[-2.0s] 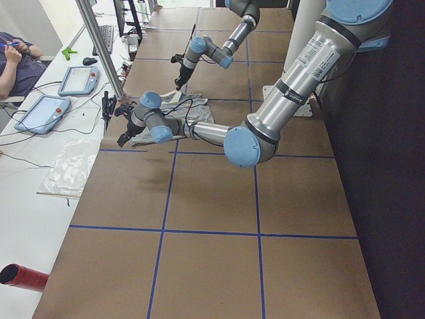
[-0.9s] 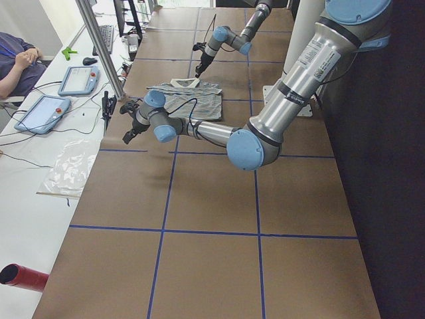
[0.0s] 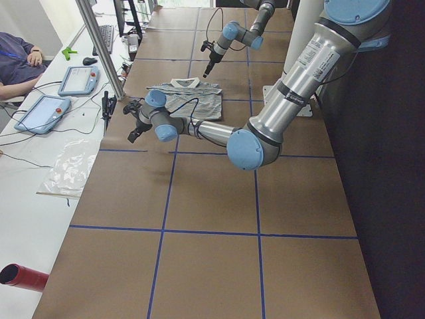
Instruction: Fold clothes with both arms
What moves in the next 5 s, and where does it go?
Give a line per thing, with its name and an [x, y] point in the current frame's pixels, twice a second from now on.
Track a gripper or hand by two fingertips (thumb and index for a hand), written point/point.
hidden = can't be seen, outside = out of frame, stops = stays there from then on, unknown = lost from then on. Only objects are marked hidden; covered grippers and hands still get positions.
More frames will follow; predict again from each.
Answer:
person's hand: [31, 61]/[33, 66] [37, 56]/[42, 60] [35, 58]/[40, 63] [32, 62]/[35, 67] stops
robot's left gripper: [132, 142]/[144, 132] [139, 139]/[150, 129] [141, 140]/[151, 129] [142, 140]/[152, 129] [142, 140]/[153, 129] [142, 140]/[153, 129] [142, 140]/[153, 130] [143, 140]/[153, 129] [145, 139]/[155, 129] [148, 138]/[158, 127] [149, 136]/[158, 125]
robot's right gripper: [204, 78]/[208, 71] [209, 83]/[211, 76] [216, 88]/[214, 80] [220, 92]/[216, 83] [220, 95]/[216, 88] [220, 94]/[217, 89] [220, 94]/[217, 90] [220, 93]/[219, 91] [221, 86]/[221, 86] [222, 84]/[221, 83] [220, 83]/[216, 75]

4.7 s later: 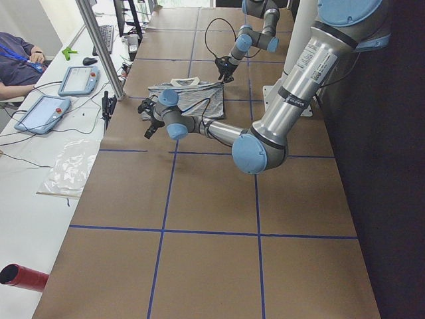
robot's right gripper: [222, 84]/[220, 81] [220, 82]/[215, 73] [217, 87]/[213, 77] [217, 88]/[214, 81] [217, 86]/[216, 84] [216, 84]/[216, 84] [213, 78]/[213, 78] [217, 76]/[217, 76] [221, 80]/[219, 74] [210, 82]/[208, 71] [203, 87]/[201, 76]

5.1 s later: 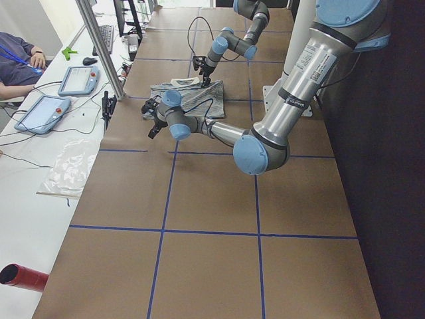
robot's left gripper: [152, 138]/[162, 126] [152, 138]/[162, 126] [152, 137]/[162, 126] [152, 137]/[162, 126] [153, 136]/[162, 125] [164, 119]/[171, 106] [195, 104]/[198, 89] [219, 102]/[217, 91] [226, 109]/[223, 99] stops
robot's right gripper: [203, 88]/[201, 76] [203, 89]/[200, 78] [200, 87]/[198, 76] [193, 77]/[190, 66] [187, 73]/[184, 62] [185, 68]/[183, 61] [191, 61]/[193, 59] [195, 57]/[199, 56] stops

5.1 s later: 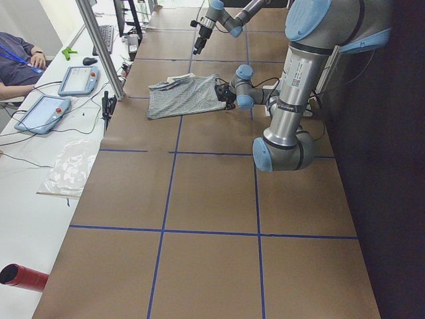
robot's right gripper: [195, 56]/[199, 56] [195, 56]/[199, 56] [195, 56]/[199, 56] [195, 56]/[199, 56] [195, 56]/[199, 56] [198, 61]/[202, 60] [206, 69]/[211, 67] [212, 74]/[217, 70] [213, 77]/[218, 73] [213, 79]/[218, 74] [213, 82]/[218, 76]

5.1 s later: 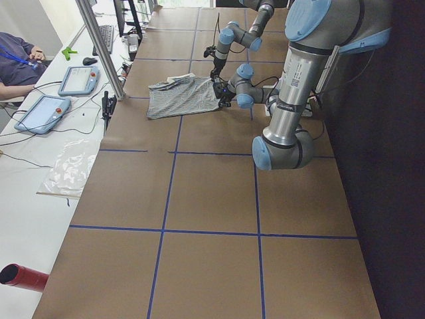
striped shirt: [185, 96] [185, 96] [185, 96] [185, 96] [185, 96] [193, 95] [203, 93] [202, 95] [202, 96] stops
person's hand: [33, 56]/[37, 60] [33, 60]/[36, 65] [33, 63]/[36, 68] stops
robot's left gripper: [220, 105]/[220, 105] [220, 104]/[220, 104] [220, 104]/[220, 104] [220, 104]/[220, 104] [220, 103]/[220, 103] [224, 95]/[224, 95] [236, 79]/[236, 79] [236, 79]/[235, 79] [210, 80]/[210, 80] [187, 89]/[187, 89] [181, 101]/[181, 101]
robot's right gripper: [213, 82]/[218, 77] [214, 83]/[218, 78] [215, 83]/[219, 79] [216, 82]/[217, 81] [216, 81]/[216, 81] [217, 72]/[217, 72] [231, 54]/[231, 54] [233, 55]/[233, 55] [222, 63]/[222, 63] [203, 72]/[203, 72] [189, 81]/[190, 81]

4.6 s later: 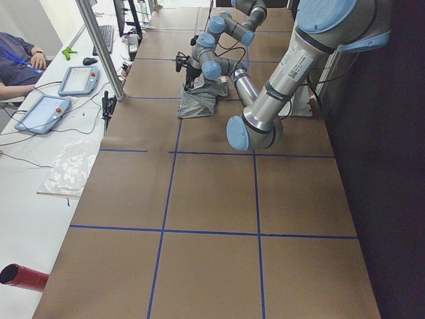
robot's left gripper: [186, 90]/[186, 90] [180, 103]/[180, 103] [180, 108]/[180, 108] [176, 113]/[180, 104] [175, 118]/[180, 106] stops
robot's right gripper: [200, 74]/[201, 73] [189, 82]/[189, 81] [187, 83]/[187, 82] [182, 81]/[187, 76] [186, 74]/[192, 66] [206, 81]/[209, 72] [218, 83]/[220, 76] [220, 78]/[224, 71] [217, 74]/[224, 71] [218, 78]/[225, 75] [218, 80]/[224, 78]

